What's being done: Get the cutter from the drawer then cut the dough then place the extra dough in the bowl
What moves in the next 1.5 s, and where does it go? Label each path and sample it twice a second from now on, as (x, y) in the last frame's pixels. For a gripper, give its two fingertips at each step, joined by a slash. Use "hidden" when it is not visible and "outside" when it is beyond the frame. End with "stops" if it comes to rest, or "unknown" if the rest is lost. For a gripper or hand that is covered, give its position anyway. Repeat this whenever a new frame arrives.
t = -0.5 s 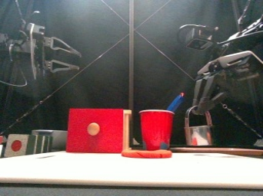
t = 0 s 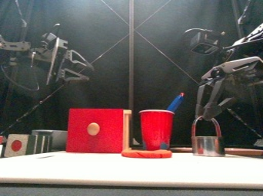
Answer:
left gripper: (94, 70)/(89, 79) (109, 85)/(103, 91) (106, 113)/(99, 115) (110, 125)/(105, 126)
right gripper: (206, 119)/(198, 118) (169, 95)/(165, 92) (132, 103)/(128, 99) (85, 128)/(82, 124)

